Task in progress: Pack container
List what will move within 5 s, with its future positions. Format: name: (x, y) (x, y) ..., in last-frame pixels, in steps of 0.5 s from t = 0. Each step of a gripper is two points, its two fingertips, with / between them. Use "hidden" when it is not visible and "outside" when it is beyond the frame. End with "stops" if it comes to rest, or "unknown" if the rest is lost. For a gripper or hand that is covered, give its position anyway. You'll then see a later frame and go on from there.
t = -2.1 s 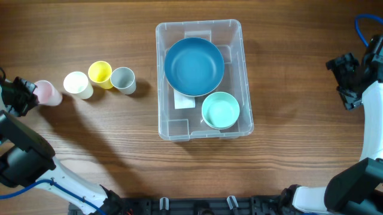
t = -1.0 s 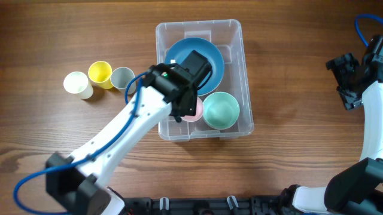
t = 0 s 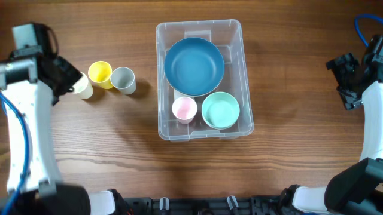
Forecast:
cream cup: (78, 85) (84, 83) (96, 76) (139, 88) (189, 104) (183, 110) stops
yellow cup: (101, 75) (101, 75) (101, 75) (101, 75) (101, 75) (101, 75) (101, 75) (101, 75) (93, 67) (149, 92) (183, 109)
robot's left gripper: (57, 92)/(72, 78) (77, 95)/(81, 91) (63, 91)/(63, 91) (181, 100)/(181, 100) (178, 105)/(178, 105) (164, 109)/(176, 109) (78, 87)/(92, 74) (95, 82)/(97, 80) (81, 79)/(81, 79) (170, 104)/(171, 104) (124, 91)/(141, 85)

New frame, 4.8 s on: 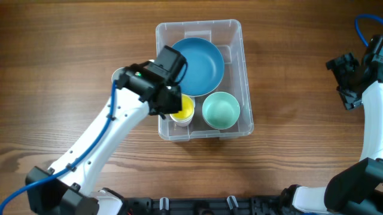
grey cup: (124, 81) (124, 81) (123, 87) (146, 95) (180, 103) (183, 106) stops
robot's left gripper: (162, 106)/(173, 105) (102, 85)/(116, 77) (114, 88)/(114, 88) (132, 84)/(133, 84) (164, 102)/(171, 103) (142, 90)/(177, 90) (106, 97)/(145, 95) (97, 120)/(126, 111) (104, 130)/(132, 124) (103, 143)/(130, 135) (104, 144)/(131, 136)

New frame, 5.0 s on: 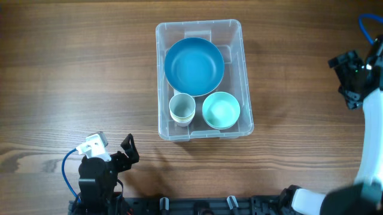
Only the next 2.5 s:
robot's right gripper: (336, 64)/(349, 94) (341, 77)/(369, 103) (271, 118)/(302, 119) (268, 121)/(297, 121) stops

